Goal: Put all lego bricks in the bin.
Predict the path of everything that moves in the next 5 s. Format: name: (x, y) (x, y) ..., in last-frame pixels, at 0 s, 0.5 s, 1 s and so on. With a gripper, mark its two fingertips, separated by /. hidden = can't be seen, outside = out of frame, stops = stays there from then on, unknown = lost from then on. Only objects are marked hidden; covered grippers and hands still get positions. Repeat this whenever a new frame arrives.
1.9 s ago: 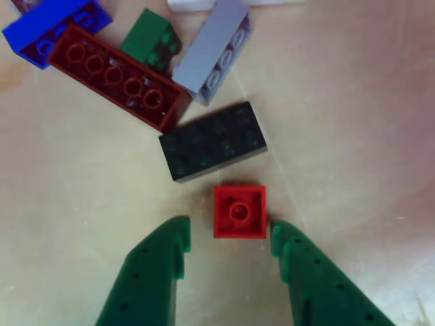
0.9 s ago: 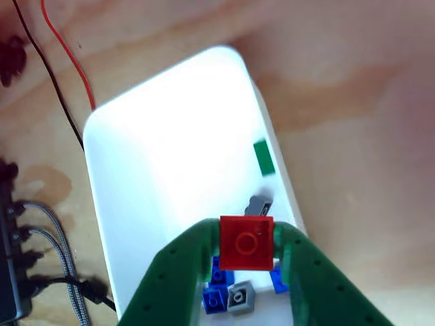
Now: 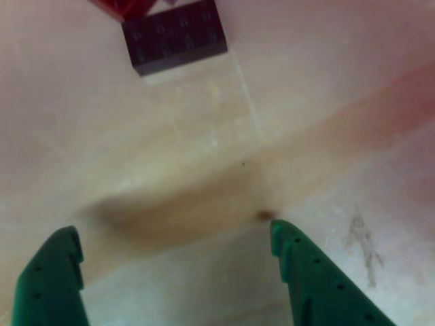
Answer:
red square lego brick: hidden hidden hidden hidden (226, 278) (251, 260) hidden hidden hidden hidden hidden
black lego brick: (175, 37) (192, 118) (209, 199) (219, 248) (220, 249) (222, 272) hidden hidden hidden hidden hidden
long brown lego brick: (101, 0) (109, 58) (118, 115) (124, 150) hidden hidden hidden hidden (129, 173) (174, 185) (220, 197)
green square lego brick: hidden hidden hidden (167, 119) hidden hidden hidden hidden (173, 135) (231, 147) (289, 159)
gray lego brick: (178, 0) (202, 55) (226, 111) (240, 144) hidden hidden hidden hidden (244, 152) (300, 167) (355, 182)
long white lego plate: hidden hidden hidden (261, 91) hidden hidden hidden hidden (262, 102) (318, 124) (375, 145)
gray lego brick: hidden hidden hidden (75, 42) hidden hidden hidden hidden (81, 70) (142, 75) (203, 80)
blue lego brick: hidden hidden hidden (66, 83) hidden hidden hidden hidden (73, 110) (135, 112) (196, 115)
green robot gripper: (72, 227)/(275, 220) (106, 223)/(277, 220) (141, 220)/(278, 221) (161, 217)/(279, 221) (161, 217)/(279, 222) (122, 221)/(277, 222) (95, 223)/(276, 221) (92, 223)/(276, 220) (103, 222)/(277, 220) (135, 219)/(276, 220) (167, 215)/(276, 220)

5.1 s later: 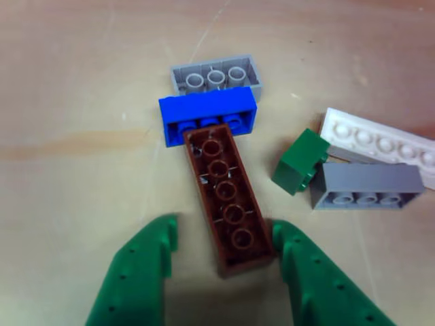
red square lego brick: hidden hidden hidden (307, 213) hidden hidden hidden hidden hidden hidden (309, 138)
black lego brick: hidden hidden hidden (254, 258) hidden hidden hidden hidden hidden hidden (238, 206)
long brown lego brick: (229, 200) (247, 190) (255, 203) (268, 224) hidden hidden hidden hidden hidden hidden (262, 162)
green square lego brick: (300, 162) (358, 124) hidden hidden (150, 87) (159, 159) (189, 209) (195, 229) (254, 228) (238, 217) (175, 169)
gray lego brick: (366, 185) (421, 145) hidden hidden (202, 86) (223, 158) (261, 201) (287, 191) (391, 162) hidden hidden
long white lego plate: (386, 149) (434, 99) hidden hidden (216, 47) (242, 110) (278, 153) (264, 158) (297, 141) hidden hidden
gray lego brick: (215, 81) (268, 54) hidden hidden (75, 52) (71, 114) (84, 154) (66, 168) (101, 151) hidden hidden
blue lego brick: (208, 115) (265, 86) hidden hidden (75, 82) (68, 150) (79, 197) (60, 212) (94, 194) hidden hidden
green robot gripper: (173, 215)/(276, 220) (215, 218)/(279, 221) (176, 219)/(277, 221) (110, 221)/(275, 221) (112, 220)/(275, 220) (129, 218)/(276, 220) (137, 218)/(277, 220) (169, 218)/(278, 221) (230, 219)/(279, 220) (211, 220)/(278, 222) (135, 219)/(275, 221)

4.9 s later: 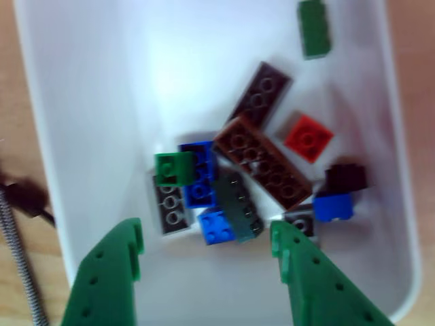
red square lego brick: (309, 138) hidden hidden hidden hidden hidden hidden (179, 145) hidden hidden hidden
black lego brick: (238, 206) hidden hidden hidden hidden hidden hidden (152, 208) hidden hidden hidden
long brown lego brick: (262, 162) hidden hidden hidden hidden hidden hidden (155, 170) hidden hidden hidden
green square lego brick: (175, 169) hidden hidden hidden hidden hidden hidden (99, 191) hidden hidden hidden
gray lego brick: hidden (265, 28) (172, 150) (252, 182) (333, 104) (415, 26) hidden hidden hidden hidden hidden
long white lego plate: hidden (199, 25) (92, 134) (153, 169) (161, 145) (168, 122) hidden hidden (236, 66) (212, 180) (211, 230)
gray lego brick: hidden (86, 18) hidden (0, 174) (0, 153) (0, 133) hidden hidden (160, 200) (145, 301) (127, 325)
blue lego brick: hidden (90, 50) hidden hidden hidden (0, 165) (127, 71) hidden (186, 223) hidden hidden
green robot gripper: (137, 219)/(275, 221) (130, 218)/(275, 220) (130, 218)/(276, 220) (131, 218)/(277, 220) (159, 217)/(276, 220) (188, 216)/(276, 221) (160, 218)/(276, 221) (142, 218)/(275, 221) (134, 219)/(275, 221) (159, 217)/(275, 220) (238, 221)/(275, 220)

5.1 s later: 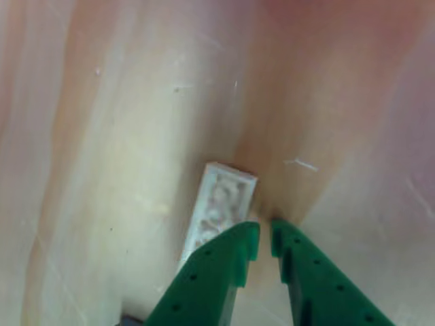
long white lego plate: (213, 235) (186, 208) (227, 66) (242, 47) hidden hidden hidden hidden hidden hidden hidden
gray lego brick: (124, 325) hidden (156, 313) (150, 304) (275, 213) (235, 223) (254, 234) (268, 247) (271, 250) (265, 239) (261, 221)
blue lego brick: hidden (155, 325) (187, 325) (174, 325) (404, 241) (395, 247) (392, 261) (419, 283) (416, 280) (365, 234) (317, 183)
green robot gripper: (256, 222)/(275, 219) (171, 216)/(275, 220) (128, 219)/(276, 220) (173, 217)/(276, 220) (151, 215)/(277, 221) (211, 219)/(276, 221) (229, 220)/(275, 221) (203, 219)/(276, 221) (182, 218)/(276, 221) (170, 217)/(275, 222) (160, 217)/(275, 222)

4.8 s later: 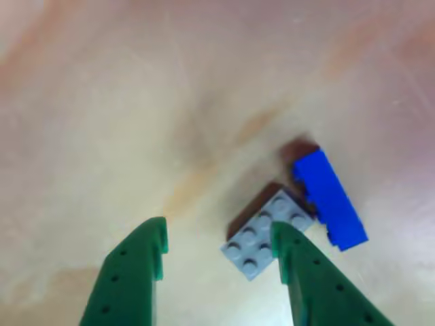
red square lego brick: hidden hidden hidden hidden (376, 221) hidden hidden hidden hidden (294, 107) hidden
black lego brick: hidden hidden hidden hidden (336, 278) hidden hidden hidden hidden (241, 181) hidden
long brown lego brick: hidden hidden hidden hidden (350, 247) (267, 325) hidden hidden hidden (257, 126) hidden
gray lego brick: (267, 232) (253, 205) (247, 213) (247, 225) (247, 226) hidden hidden hidden hidden (302, 168) hidden
blue lego brick: (330, 200) (297, 158) (277, 144) (370, 89) hidden hidden (141, 55) (223, 165) (256, 210) (257, 219) hidden
green robot gripper: (162, 217)/(275, 222) (158, 217)/(275, 222) (192, 218)/(276, 221) (215, 218)/(277, 220) (215, 219)/(277, 222) (121, 219)/(275, 221) (137, 218)/(275, 220) (203, 218)/(278, 220) (230, 219)/(279, 221) (196, 218)/(276, 221) (165, 217)/(275, 221)

